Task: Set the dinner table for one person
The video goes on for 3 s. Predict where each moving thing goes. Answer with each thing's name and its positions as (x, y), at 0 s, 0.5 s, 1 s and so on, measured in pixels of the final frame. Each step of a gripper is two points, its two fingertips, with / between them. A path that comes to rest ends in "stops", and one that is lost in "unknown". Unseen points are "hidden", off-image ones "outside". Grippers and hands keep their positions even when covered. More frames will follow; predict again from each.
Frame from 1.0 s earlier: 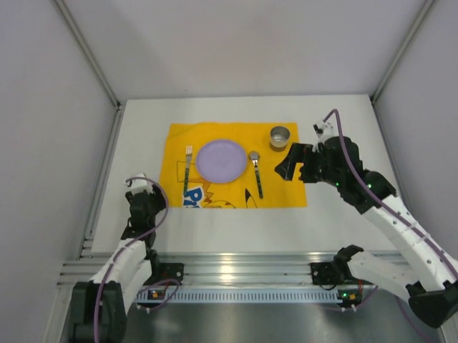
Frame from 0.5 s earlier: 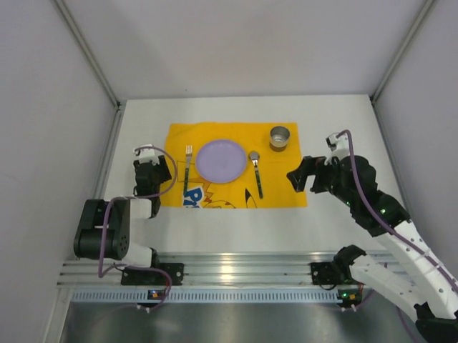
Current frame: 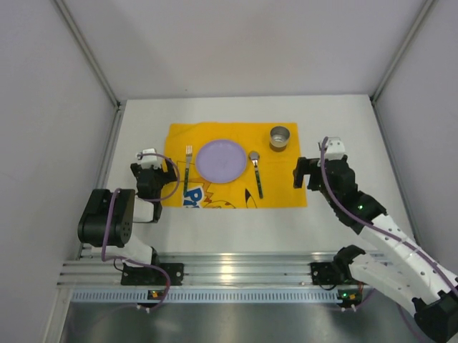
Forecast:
robot's right gripper: (295, 170)/(322, 168) (320, 188)/(346, 189) (318, 163)/(343, 162) (318, 160)/(343, 160) stops

